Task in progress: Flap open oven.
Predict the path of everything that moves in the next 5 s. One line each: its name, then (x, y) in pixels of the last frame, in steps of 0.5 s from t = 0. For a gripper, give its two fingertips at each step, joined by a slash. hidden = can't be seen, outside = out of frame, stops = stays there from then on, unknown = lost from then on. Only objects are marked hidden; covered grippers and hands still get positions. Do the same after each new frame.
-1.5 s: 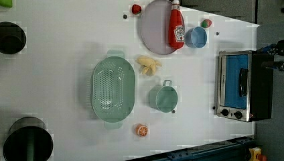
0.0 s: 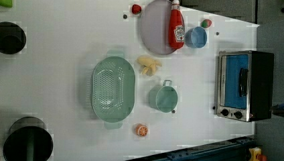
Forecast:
blue oven door with black handle: (236, 82) (236, 82) (236, 82) (236, 82) (236, 82) (236, 82) (234, 82) (226, 81) (215, 81) (212, 80) (212, 80)
robot gripper: (271, 109)/(272, 112) outside (272, 86)/(272, 88) (256, 85)/(256, 86) (245, 83)/(245, 85) (243, 83)/(243, 85) (237, 83)/(237, 85) (223, 82)/(223, 85) (203, 83)/(204, 85) (199, 80)/(200, 82) (205, 71)/(207, 73)

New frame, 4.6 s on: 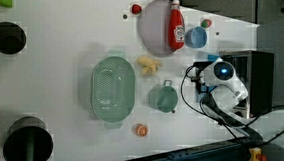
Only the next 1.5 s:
robot gripper: (199, 79)/(200, 81) (209, 68)/(212, 70) (258, 70)/(260, 73) (269, 75)/(272, 79)

